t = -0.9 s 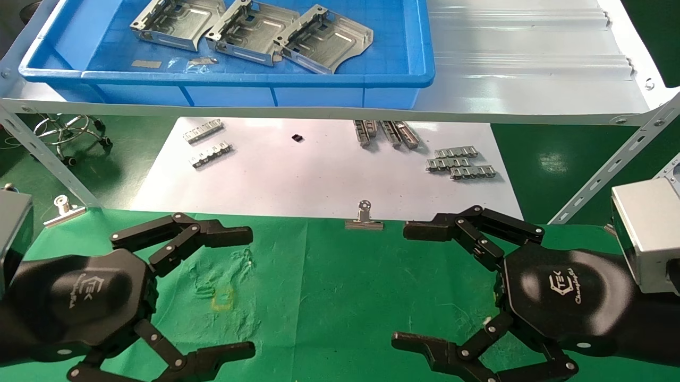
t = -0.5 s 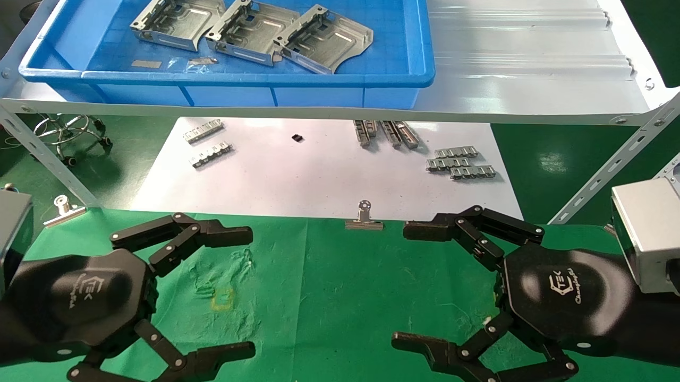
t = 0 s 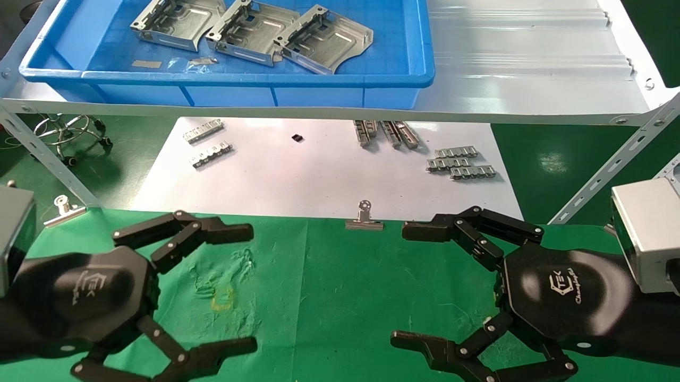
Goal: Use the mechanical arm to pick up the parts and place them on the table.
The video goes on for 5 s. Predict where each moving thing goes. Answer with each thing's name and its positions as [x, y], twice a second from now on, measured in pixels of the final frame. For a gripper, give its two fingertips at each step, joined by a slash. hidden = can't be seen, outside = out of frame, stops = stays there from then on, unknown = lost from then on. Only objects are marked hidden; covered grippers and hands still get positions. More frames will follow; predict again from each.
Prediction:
silver metal bracket: [178, 19] [178, 19] [178, 19] [178, 19] [178, 19] [178, 19] [177, 16] [168, 6] [185, 0] [223, 59] [218, 192]
robot's left gripper: [235, 318]/[233, 232] [248, 152]/[226, 97] [205, 36]/[170, 4] [169, 21]/outside [166, 20]/outside [166, 25]/[132, 7] [157, 19]/[140, 10] [145, 1]/outside outside [188, 40]/[184, 31] [200, 176]/[199, 167]
robot's right gripper: [364, 344]/[372, 240] [358, 332]/[365, 248] [350, 308]/[355, 265] [349, 291]/[350, 280] stops

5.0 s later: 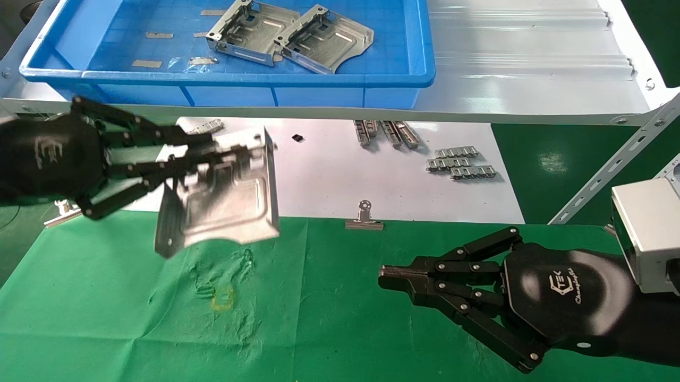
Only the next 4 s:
silver metal bracket: [218, 192] [214, 314] [215, 311] [216, 307] stops
robot's left gripper: [200, 176]/[199, 167] [204, 280]/[205, 273] [208, 285]/[209, 278] [207, 285]/[208, 279] [202, 289]/[203, 272] [211, 296]/[210, 256] [221, 299]/[218, 241] [228, 309]/[225, 239] [230, 339]/[231, 253]
robot's right gripper: [349, 288]/[350, 283] [349, 288]/[350, 283] [349, 288]/[350, 283] [349, 288]/[350, 283] [349, 288]/[350, 283] [349, 289]/[350, 281] [349, 302]/[353, 270] [355, 326]/[362, 252] [363, 342]/[371, 241]

